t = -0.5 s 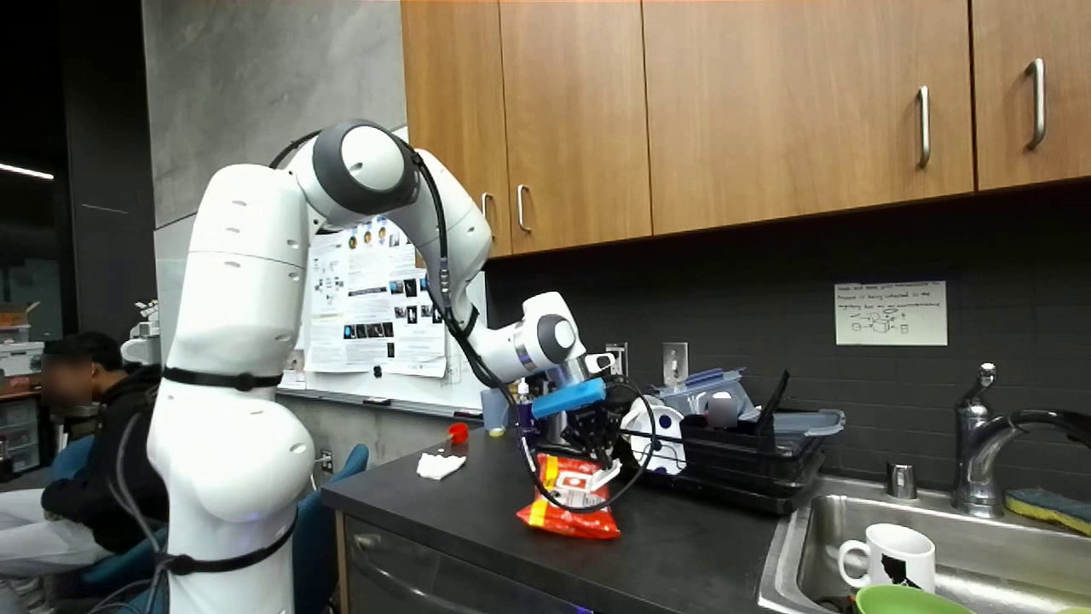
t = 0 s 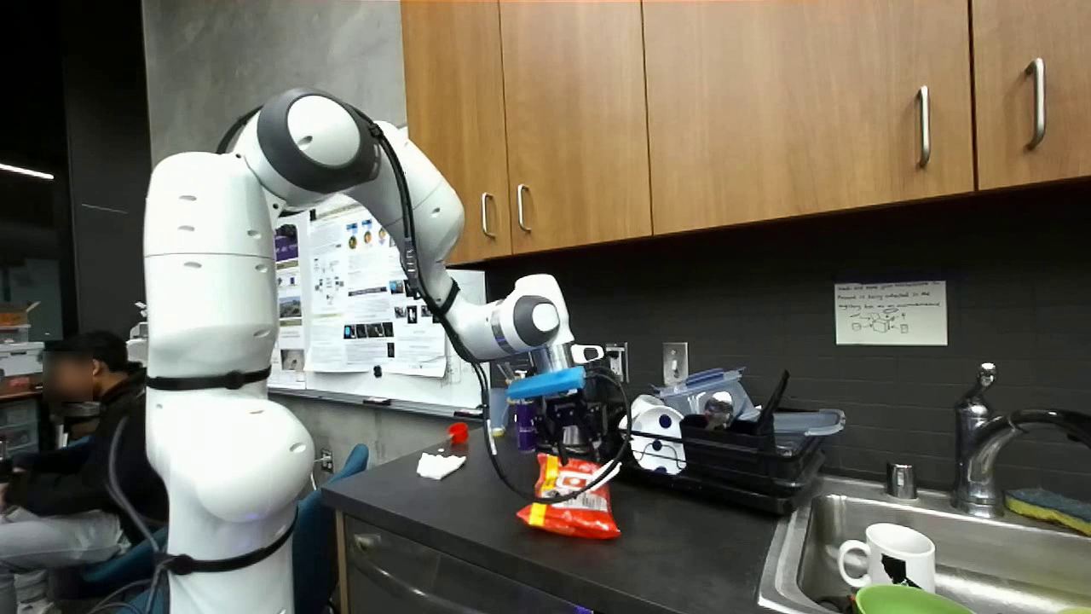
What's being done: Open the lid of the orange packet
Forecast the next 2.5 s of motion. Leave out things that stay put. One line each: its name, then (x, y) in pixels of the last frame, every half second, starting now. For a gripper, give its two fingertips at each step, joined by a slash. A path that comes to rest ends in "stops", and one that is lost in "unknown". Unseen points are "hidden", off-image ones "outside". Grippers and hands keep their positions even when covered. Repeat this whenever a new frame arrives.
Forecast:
gripper: (596, 461)/(568, 464) (562, 451)/(518, 450) (525, 439)/(482, 433) (514, 434)/(473, 427) stops

